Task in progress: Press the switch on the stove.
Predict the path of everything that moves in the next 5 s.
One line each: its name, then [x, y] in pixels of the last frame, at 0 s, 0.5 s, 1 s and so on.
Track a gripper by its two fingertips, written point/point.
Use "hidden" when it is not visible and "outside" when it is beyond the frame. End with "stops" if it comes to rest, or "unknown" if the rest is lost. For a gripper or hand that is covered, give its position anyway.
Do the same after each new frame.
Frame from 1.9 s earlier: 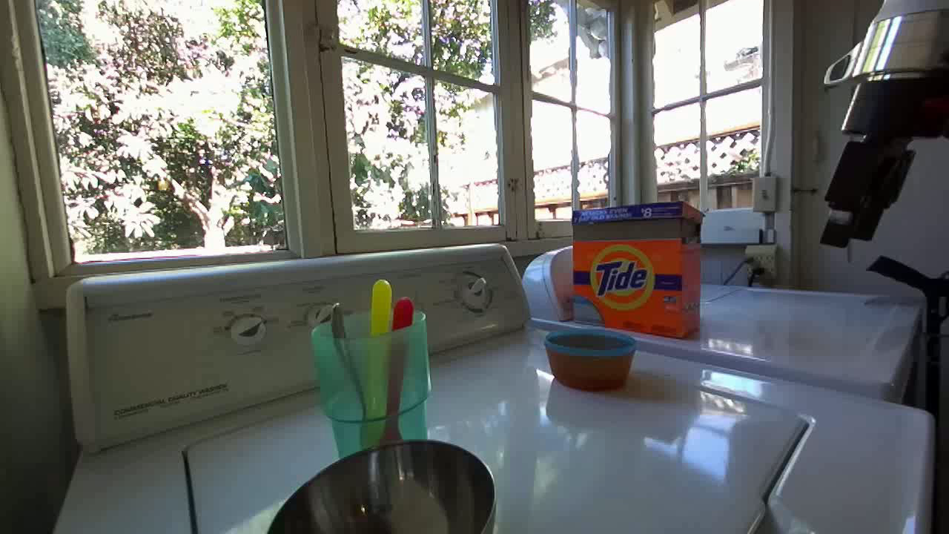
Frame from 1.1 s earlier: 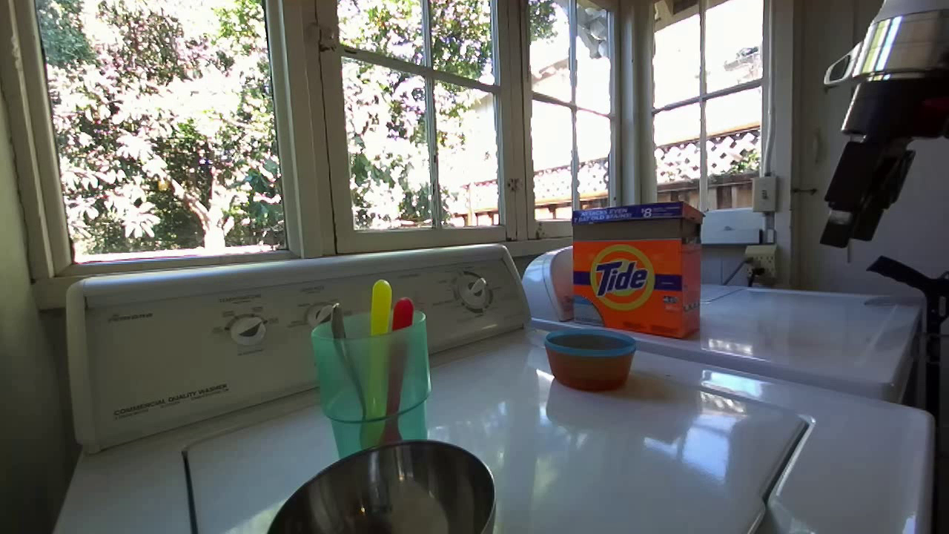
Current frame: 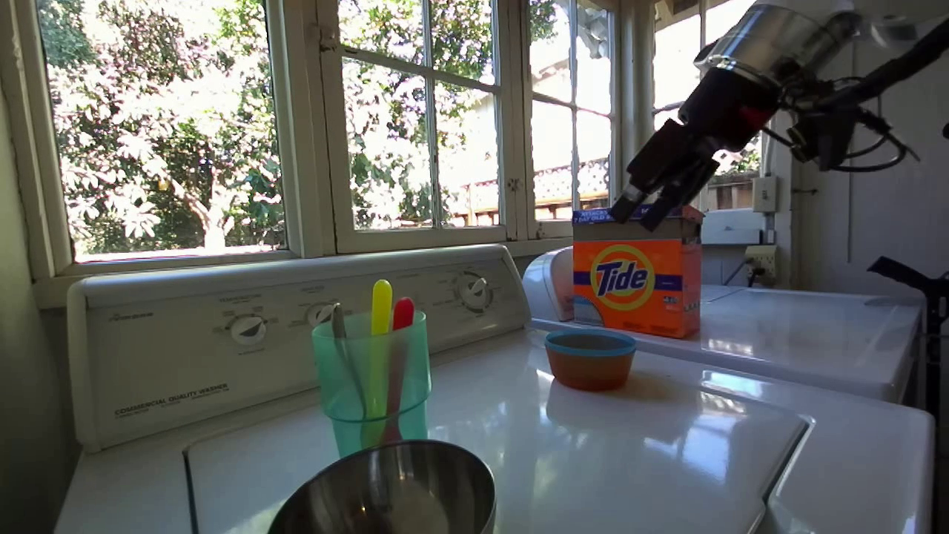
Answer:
gripper: [642, 228]/[616, 222] [544, 220]/[516, 216] [535, 225]/[506, 223] [495, 243]/[465, 244] [469, 261]/[437, 263] [455, 260]/[420, 263] [445, 268]/[411, 272] [440, 286]/[426, 289] [439, 296]/[439, 296] [438, 304]/[438, 304] [429, 302]/[428, 303]

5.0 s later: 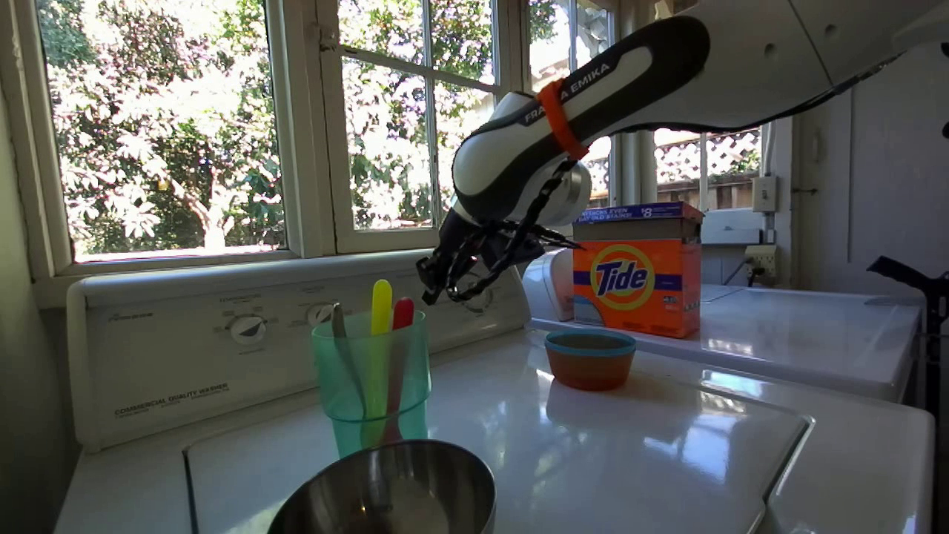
gripper: [429, 302]/[428, 303] [427, 307]/[427, 307] [427, 308]/[426, 309] [420, 314]/[419, 314] [385, 276]/[384, 276] [398, 279]/[398, 279] [415, 295]/[414, 295] [421, 299]/[414, 304] [408, 296]/[407, 297] [413, 293]/[412, 293] [416, 292]/[415, 292]

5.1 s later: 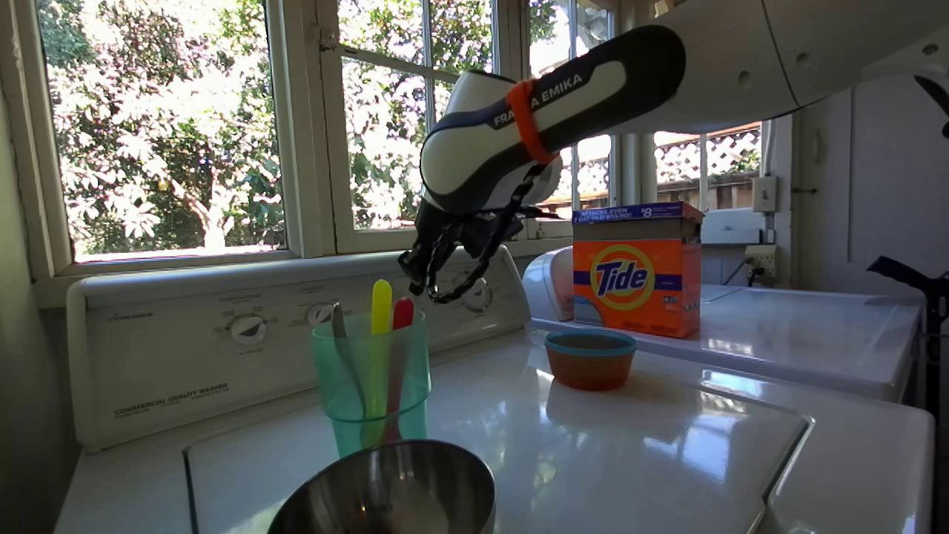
gripper: [416, 292]/[416, 292] [427, 299]/[426, 299] [431, 302]/[431, 302] [431, 309]/[431, 309] [429, 305]/[429, 305] [428, 301]/[428, 301] [433, 305]/[432, 305] [423, 300]/[423, 301] [419, 294]/[419, 294] [421, 294]/[421, 294] [423, 301]/[423, 301]

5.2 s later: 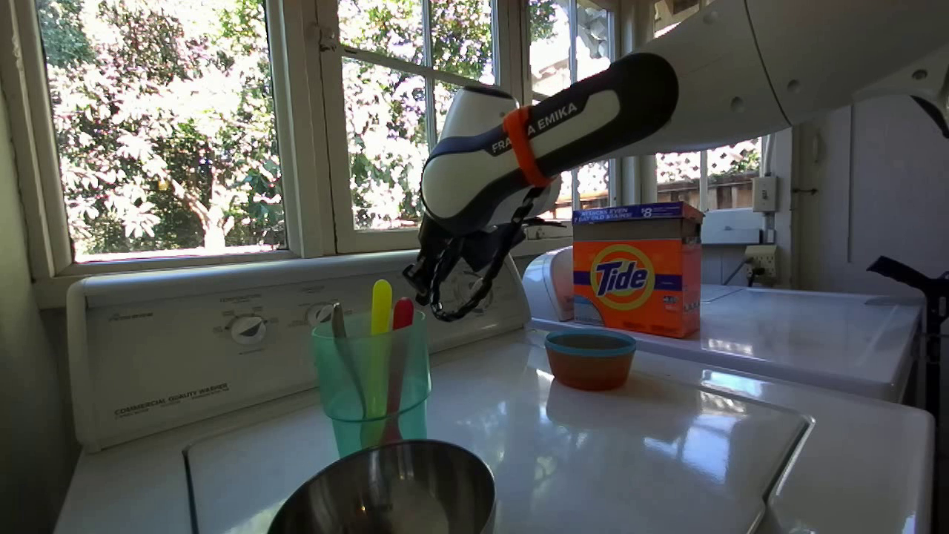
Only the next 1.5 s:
gripper: [423, 302]/[423, 302] [426, 304]/[426, 304] [420, 308]/[420, 309] [413, 280]/[413, 280]

